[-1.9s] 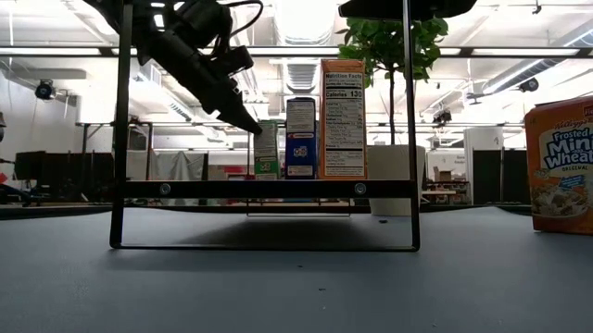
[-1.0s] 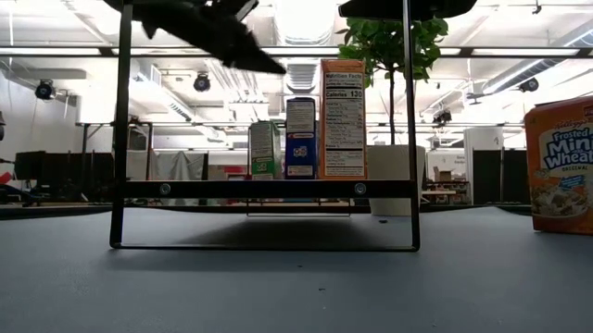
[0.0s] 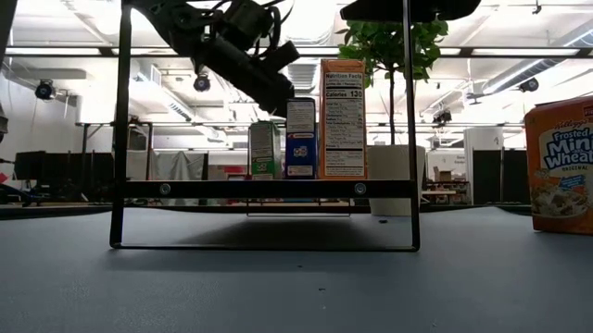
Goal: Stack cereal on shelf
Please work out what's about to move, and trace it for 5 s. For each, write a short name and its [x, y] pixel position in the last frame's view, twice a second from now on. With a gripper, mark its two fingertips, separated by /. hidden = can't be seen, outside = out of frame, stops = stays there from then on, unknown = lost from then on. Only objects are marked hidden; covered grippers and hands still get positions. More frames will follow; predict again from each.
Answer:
robot's left gripper: [312, 121]/[312, 121] [306, 115]/[306, 115] [311, 113]/[311, 113] [308, 125]/[308, 125] [308, 125]/[308, 125] [306, 125]/[306, 125] [303, 123]/[303, 123] [306, 113]/[306, 113] [313, 94]/[313, 94] [308, 100]/[308, 100] [315, 113]/[315, 113]

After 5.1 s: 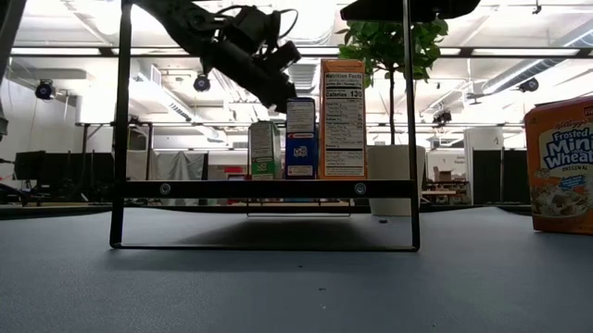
robot's left gripper: [315, 118]/[315, 118] [311, 128]/[311, 128] [307, 130]/[307, 130] [306, 124]/[306, 124] [304, 124]/[304, 124] [294, 115]/[294, 115] [281, 126]/[281, 126] [281, 128]/[281, 128] [284, 121]/[284, 121] stops

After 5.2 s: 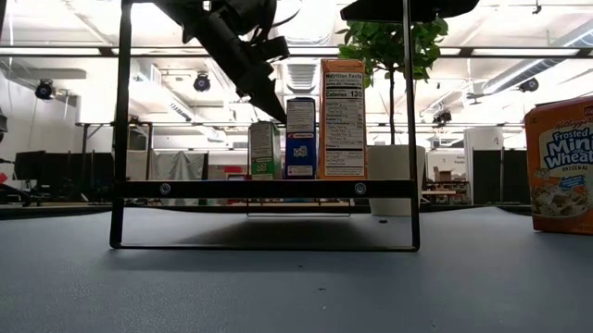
robot's left gripper: [286, 122]/[286, 122] [295, 124]/[295, 124] [291, 118]/[291, 118] [286, 120]/[286, 120] [285, 126]/[285, 126] [288, 124]/[288, 124] [288, 119]/[288, 119] [272, 47]/[272, 47] [231, 66]/[231, 66] stops
robot's right gripper: [342, 10]/[341, 11] [342, 10]/[341, 11] [342, 11]/[341, 11] [342, 10]/[341, 11] [342, 11]/[341, 11] [342, 10]/[341, 11] [342, 10]/[341, 11] [343, 18]/[342, 19] [351, 35]/[352, 37] [348, 69]/[351, 70] [338, 100]/[338, 100]

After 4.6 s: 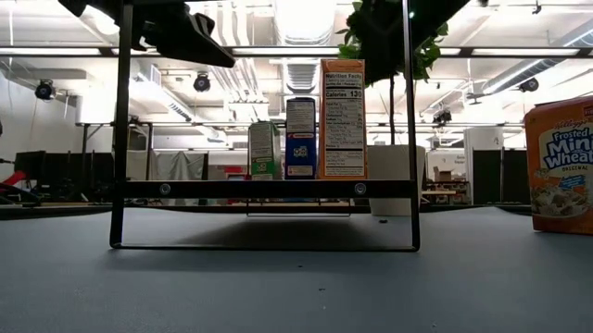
robot's right gripper: [348, 79]/[350, 79] [339, 105]/[339, 105] [340, 115]/[340, 115] [341, 117]/[341, 117] [343, 119]/[343, 119] [341, 98]/[341, 98] [341, 34]/[341, 34] [499, 67]/[500, 67] [556, 67]/[567, 71] [558, 114]/[586, 116] [583, 132]/outside

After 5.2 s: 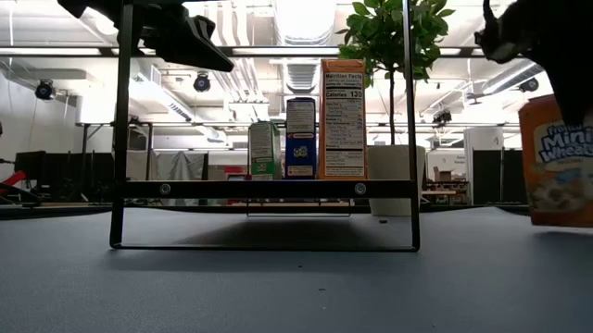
orange Frosted Mini-Wheats box: [568, 160] [483, 78] [376, 14] [297, 17] [263, 62] [261, 109] [266, 122] [267, 130] stops
robot's left gripper: [232, 69]/[232, 69] [231, 67]/[231, 67] [220, 52]/[220, 52] [215, 42]/[215, 42] [212, 41]/[212, 41] [211, 43]/[211, 43] [211, 43]/[211, 43] [210, 18]/[210, 18] [220, 35]/[220, 35] [239, 81]/[239, 81] [233, 74]/[233, 74]
robot's right gripper: [579, 124]/[591, 126] [514, 60]/[524, 66] outside outside [275, 45]/[281, 52] [273, 81]/[279, 86] [268, 70]/[277, 78] [289, 11]/[290, 18] [292, 60]/[292, 61] [298, 89]/[298, 89] [291, 75]/[291, 75]

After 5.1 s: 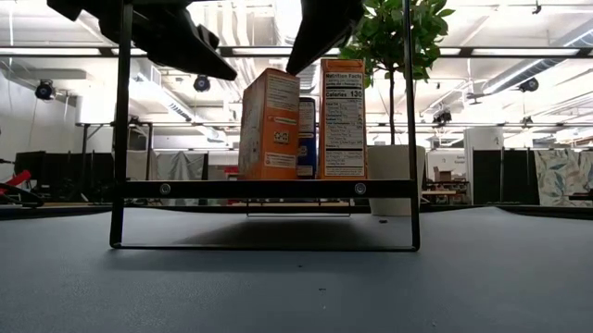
robot's left gripper: [234, 75]/[234, 75] [236, 88]/[236, 88] [236, 92]/[236, 92] [247, 112]/[247, 112] [261, 104]/[261, 104] [253, 112]/[253, 112] [236, 91]/[236, 91] [255, 109]/[255, 109] [260, 122]/[260, 122] [258, 117]/[258, 117] [261, 100]/[261, 100]
robot's right gripper: [291, 74]/[291, 74] [292, 75]/[293, 75] [291, 80]/[291, 80] [299, 63]/[299, 63] [303, 52]/[303, 52] [300, 56]/[300, 56] [299, 70]/[299, 70] [293, 65]/[293, 65] [258, 52]/[258, 52] [259, 62]/[259, 62] [268, 64]/[268, 64]

